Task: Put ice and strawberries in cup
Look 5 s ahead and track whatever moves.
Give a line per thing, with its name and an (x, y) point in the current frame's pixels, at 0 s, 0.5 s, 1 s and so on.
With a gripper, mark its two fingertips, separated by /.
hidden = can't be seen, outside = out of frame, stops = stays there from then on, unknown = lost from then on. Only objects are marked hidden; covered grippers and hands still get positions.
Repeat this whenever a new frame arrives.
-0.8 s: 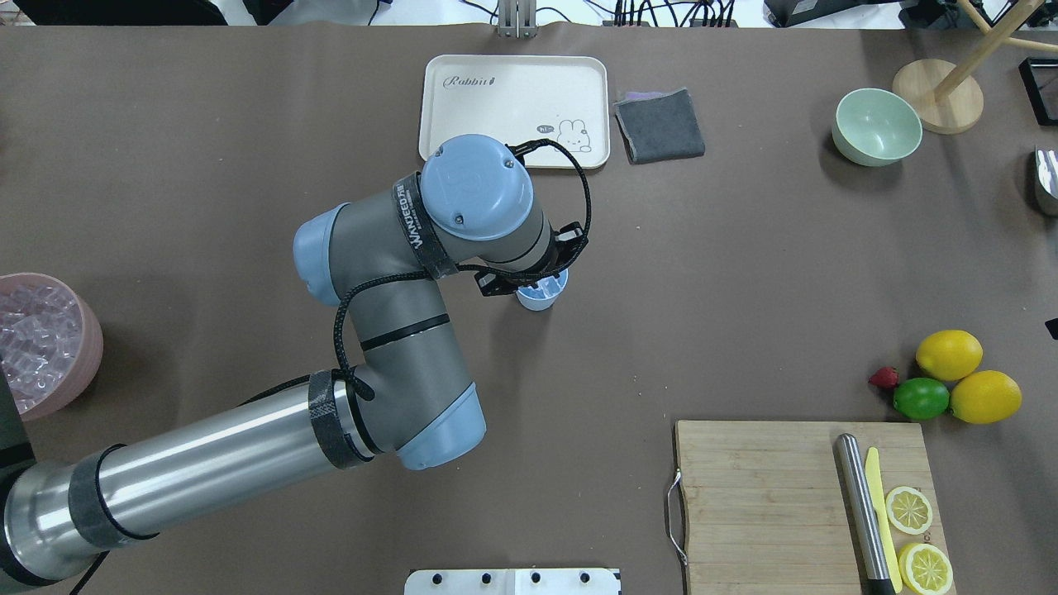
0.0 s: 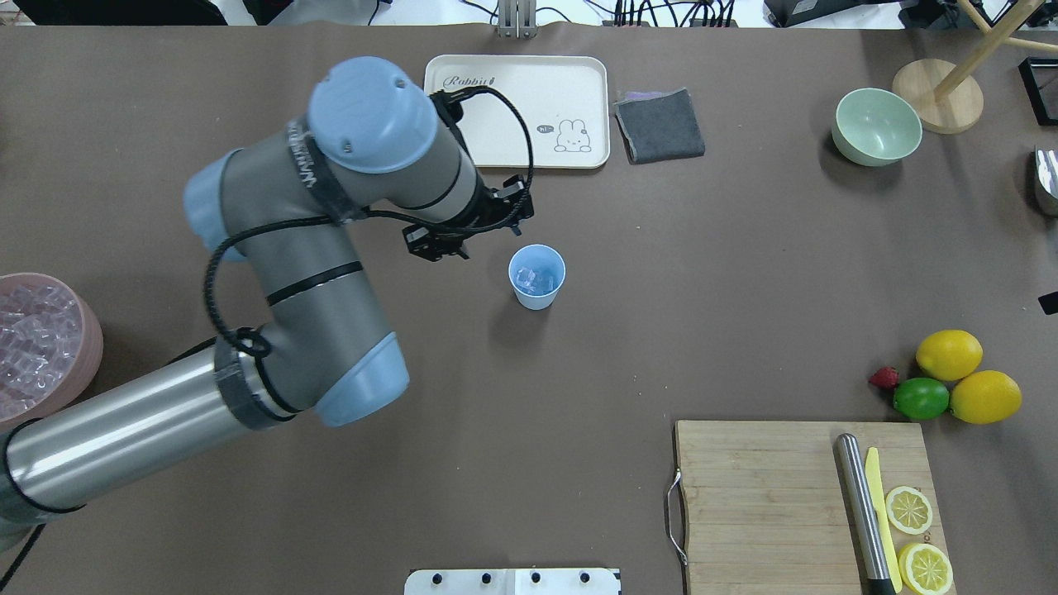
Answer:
red strawberry: (884, 378) (884, 378) (884, 378) (884, 378) (884, 378) hidden hidden hidden hidden (633, 294) (563, 257)
left gripper: (458, 235)/(484, 223) (362, 224)/(385, 208) (274, 214)/(294, 194) (256, 204)/(276, 184) (239, 195)/(259, 175) (231, 190)/(251, 170) (229, 187)/(248, 167) (202, 182)/(222, 162) (108, 170)/(126, 149) (23, 159)/(40, 137) outside
right gripper: outside outside (892, 336)/(915, 316) (885, 354)/(908, 336) (878, 373)/(901, 356) (877, 374)/(898, 359) (877, 368)/(896, 355) (849, 356)/(865, 345) (734, 326)/(752, 317) (625, 295)/(643, 289) (553, 256)/(573, 255)

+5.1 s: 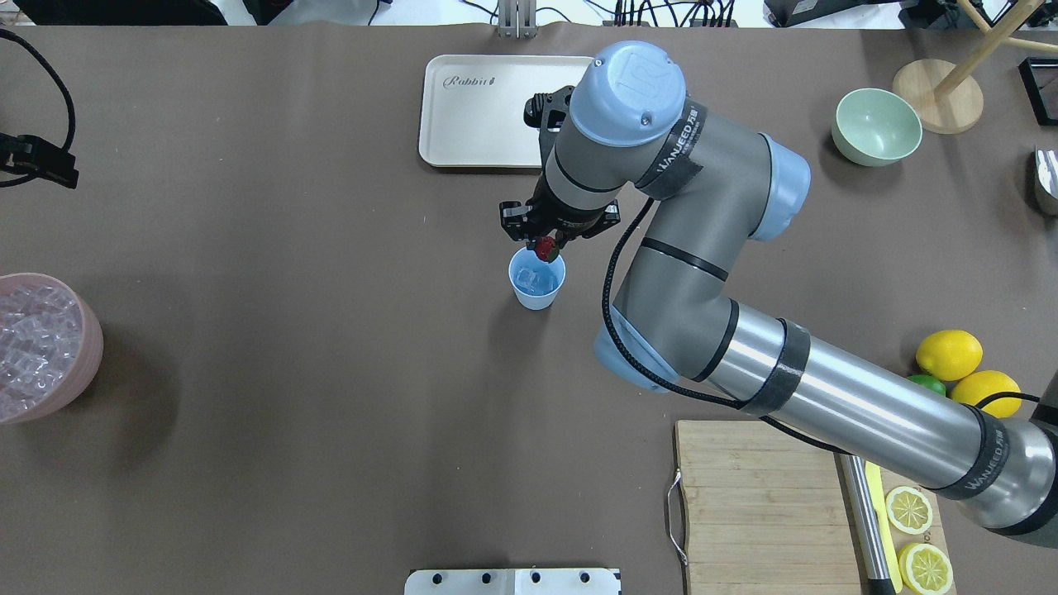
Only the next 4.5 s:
red strawberry: (546, 248) (545, 266) (544, 283) stops
right gripper: (536, 246)/(555, 246) (567, 235)/(591, 235) (598, 223)/(627, 223) outside outside outside outside outside outside outside

